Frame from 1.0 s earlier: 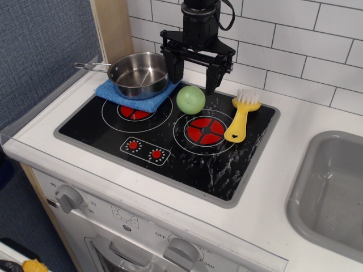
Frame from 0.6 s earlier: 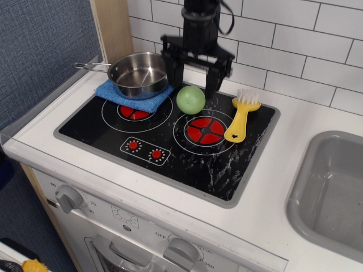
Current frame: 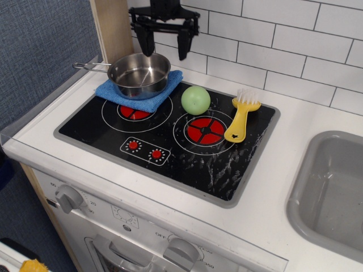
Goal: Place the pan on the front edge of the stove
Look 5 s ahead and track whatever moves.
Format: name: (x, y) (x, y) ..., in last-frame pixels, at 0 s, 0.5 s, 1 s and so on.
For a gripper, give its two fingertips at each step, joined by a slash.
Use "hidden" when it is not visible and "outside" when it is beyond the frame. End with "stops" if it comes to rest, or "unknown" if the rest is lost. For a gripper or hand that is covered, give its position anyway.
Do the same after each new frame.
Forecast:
silver metal pan: (138, 76) (138, 76) (138, 76) (140, 71) (137, 69) (178, 116) (204, 148) (211, 161) (214, 164) (218, 166) (218, 166)
black robot gripper: (148, 56)/(182, 60) (142, 74)/(175, 79) (157, 90)/(173, 94) (164, 78)/(173, 80) (165, 76)/(173, 79) (205, 139)/(215, 144) (232, 177)/(242, 184) (237, 189)/(245, 196) (238, 191)/(248, 198) (211, 154)/(243, 169) (182, 115)/(225, 129)

